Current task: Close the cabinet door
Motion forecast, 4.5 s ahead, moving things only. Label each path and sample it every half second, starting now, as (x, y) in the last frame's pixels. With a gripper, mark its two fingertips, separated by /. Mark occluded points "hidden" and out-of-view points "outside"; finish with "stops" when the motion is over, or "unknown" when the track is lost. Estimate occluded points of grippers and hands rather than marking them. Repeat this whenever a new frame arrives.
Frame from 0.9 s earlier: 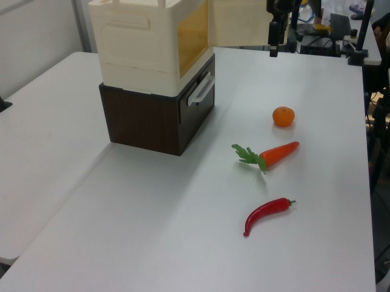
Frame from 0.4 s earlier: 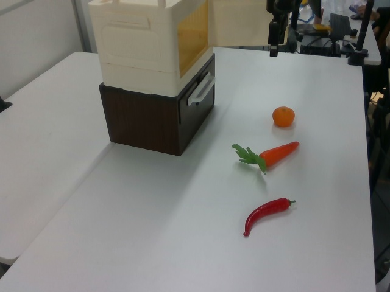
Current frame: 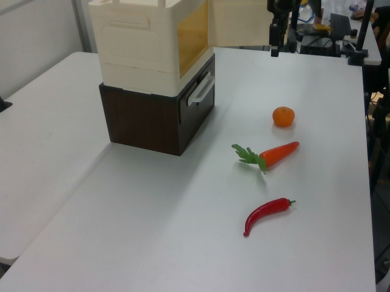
cream cabinet door: (249, 22) (249, 22) (249, 22) (249, 22) (249, 22) (250, 24) (244, 30) (212, 35) (196, 38) (196, 38)
gripper: (280, 47)/(275, 57) (278, 54)/(278, 54) (276, 32)/(276, 32) outside outside outside (242, 10)/(241, 10) (213, 17)/(212, 17) (211, 17)/(210, 17) (223, 32)/(222, 32)

